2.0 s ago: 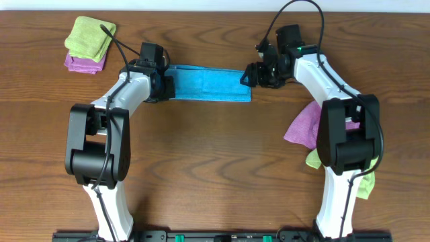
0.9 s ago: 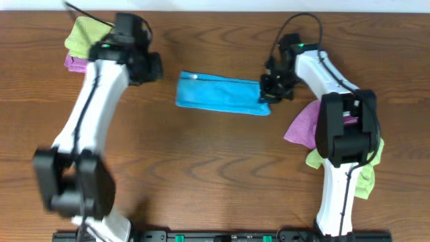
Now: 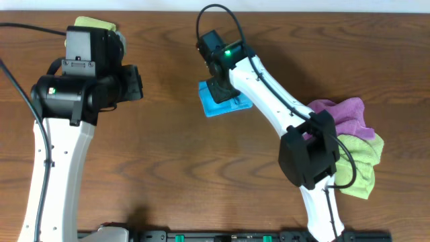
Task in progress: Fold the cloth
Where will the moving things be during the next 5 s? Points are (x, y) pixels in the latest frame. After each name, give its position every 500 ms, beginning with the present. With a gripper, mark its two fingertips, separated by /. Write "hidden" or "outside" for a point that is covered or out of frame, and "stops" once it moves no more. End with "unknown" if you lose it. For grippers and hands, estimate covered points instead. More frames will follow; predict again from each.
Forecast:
blue cloth: (224, 96) (215, 105) (211, 108) (210, 109) (210, 108) (211, 107) (211, 107) (209, 108) (198, 114) (192, 111) (124, 59)
robot's left gripper: (132, 82)/(133, 82) (131, 86)/(132, 86) (131, 86)/(132, 86) (131, 85)/(132, 85) (130, 89)/(158, 86) (166, 123)/(189, 117) (177, 130)/(197, 122) (183, 127)/(201, 117) (186, 127)/(198, 120) (186, 118)/(187, 118) (99, 21)/(99, 20)
robot's right gripper: (227, 94)/(227, 94) (215, 99)/(215, 99) (210, 115)/(210, 115) (185, 120)/(197, 114) (223, 89)/(223, 89) (233, 93)/(233, 93) (233, 95)/(233, 95) (228, 101)/(228, 101) (216, 109)/(216, 109) (224, 112)/(224, 112) (246, 86)/(246, 86)

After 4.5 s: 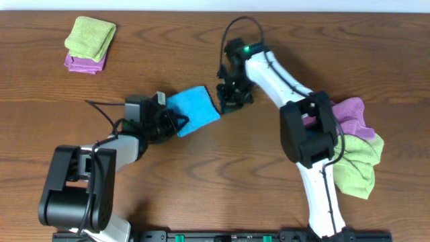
blue cloth: (192, 111) (124, 59) (55, 8) (75, 16) (81, 25) (84, 29) stops
robot's left gripper: (186, 118)/(187, 118) (99, 21)/(99, 20) (61, 11)/(61, 10) (76, 19)/(77, 19) (83, 30)/(83, 30) (83, 54)/(87, 30) (86, 65)/(89, 40) (69, 58)/(84, 34) (91, 29)/(123, 20) (91, 27)/(130, 23) (102, 62)/(144, 65)
robot's right gripper: (224, 112)/(224, 112) (246, 86)/(246, 86) (238, 90)/(238, 90) (232, 95)/(232, 95) (231, 95)/(231, 95) (229, 95)/(229, 95) (228, 93)/(228, 93) (221, 89)/(237, 84) (211, 26)/(238, 7) (279, 9)/outside (302, 70)/(351, 45)

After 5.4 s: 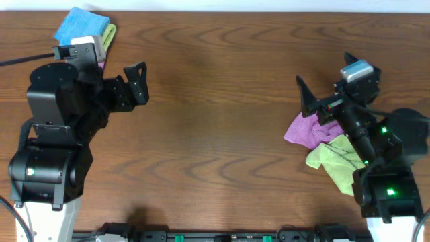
robot's left gripper: (104, 71)/(144, 66) (96, 104)/(136, 97) (100, 123)/(138, 121) (117, 145)/(150, 145) (122, 151)/(153, 151) stops
robot's right gripper: (295, 79)/(338, 58) (284, 133)/(317, 119) (283, 144)/(315, 131) (283, 144)/(315, 131) (283, 144)/(315, 131) (283, 144)/(315, 131) (283, 144)/(315, 131) (291, 142)/(326, 129) (295, 158)/(331, 143) (291, 165)/(325, 151) (289, 168)/(322, 154)

